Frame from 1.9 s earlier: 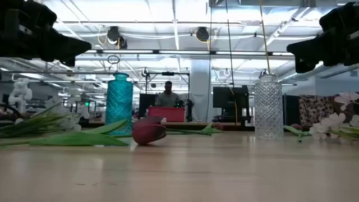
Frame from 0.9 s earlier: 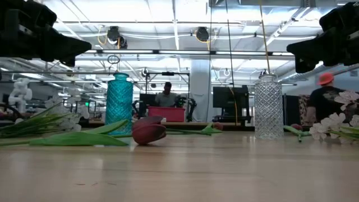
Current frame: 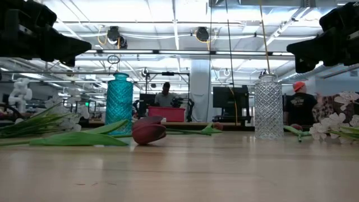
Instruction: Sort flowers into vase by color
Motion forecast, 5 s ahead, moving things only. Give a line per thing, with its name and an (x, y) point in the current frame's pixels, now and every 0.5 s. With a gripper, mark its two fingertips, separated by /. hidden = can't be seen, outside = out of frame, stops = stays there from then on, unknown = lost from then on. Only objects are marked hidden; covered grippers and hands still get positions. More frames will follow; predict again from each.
robot's left gripper: (90, 48)/(88, 47) (90, 48)/(88, 47) (90, 48)/(88, 47) (90, 48)/(89, 47) (90, 48)/(89, 47) (90, 48)/(89, 47) (86, 23)/(86, 23) outside outside outside outside
robot's right gripper: (287, 48)/(287, 48) (287, 48)/(287, 48) (287, 48)/(287, 48) (287, 48)/(287, 48) (287, 48)/(287, 48) (287, 48)/(287, 48) (287, 48)/(287, 48) (287, 48)/(287, 48) (288, 40)/(288, 40) outside outside

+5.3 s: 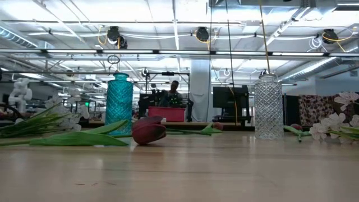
white blossom bunch: (45, 120) (45, 120) (45, 120) (45, 120) (45, 120) (45, 120) (46, 120) (47, 120) (49, 104) (54, 63) (58, 22)
robot's left gripper: outside outside outside (62, 22)/(62, 21) (26, 65)/(27, 64) outside outside outside outside outside outside
robot's right gripper: outside outside outside outside (241, 9)/(241, 9) (234, 19)/(234, 19) (234, 16)/(234, 16) (230, 15)/(230, 15) (234, 11)/(234, 11) outside outside

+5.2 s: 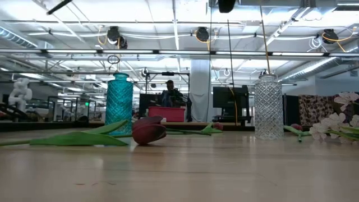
white blossom bunch: (60, 6) hidden (119, 1) hidden hidden (286, 8) (326, 31) (335, 71) (334, 102) (332, 112) (332, 112)
robot's left gripper: outside outside outside outside (86, 12)/outside (14, 99)/outside (8, 120)/outside (2, 121)/outside (0, 121)/outside outside (30, 126)/(13, 132)

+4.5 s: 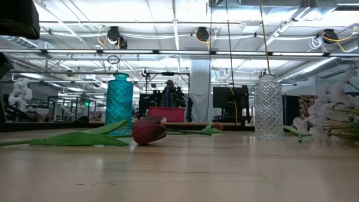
red tulip: (93, 136) (93, 136) (93, 136) (93, 136) (88, 134) (83, 131) (71, 127) (47, 123) (42, 127) (42, 130) (42, 130)
robot's left gripper: outside (30, 126)/(13, 132) (14, 141)/(2, 147) (15, 142)/(5, 147) (14, 147)/(5, 152) (2, 155)/(1, 155) outside outside outside outside outside
robot's right gripper: outside outside outside outside outside outside outside outside (271, 1)/(282, 13) (259, 35)/(273, 36) (269, 73)/(284, 73)

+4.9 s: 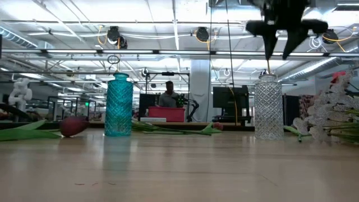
red tulip: (297, 132) (297, 132) (297, 132) (297, 132) (297, 132) (297, 132) (295, 129) (291, 120) (285, 94) (269, 42) (258, 8)
robot's left gripper: outside outside outside outside (1, 89)/(0, 88) (4, 89)/(5, 88) (8, 90)/(9, 88) (6, 90)/(8, 89) (6, 89)/(7, 87) (37, 56)/(39, 47) (108, 7)/outside
robot's right gripper: (268, 61)/(283, 61) (279, 109)/(296, 110) (284, 110)/(302, 110) (291, 122)/(310, 124) (291, 129)/(310, 132) (296, 135)/(313, 137) (299, 132)/(300, 132) (291, 121)/(291, 121) (286, 94)/(286, 94) (265, 38)/(265, 38) (245, 4)/(245, 4)

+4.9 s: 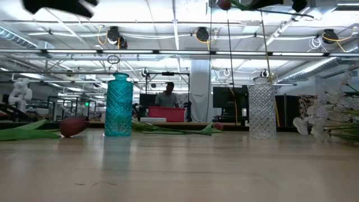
red tulip: (258, 8) (259, 7) (259, 7) (259, 6) (259, 6) (256, 8) (233, 7) (171, 7) (112, 9) hidden (43, 47)
robot's left gripper: (93, 16)/(98, 5) outside outside outside outside outside outside outside outside outside outside
robot's right gripper: (249, 7)/(249, 7) outside outside outside outside outside outside outside outside outside outside

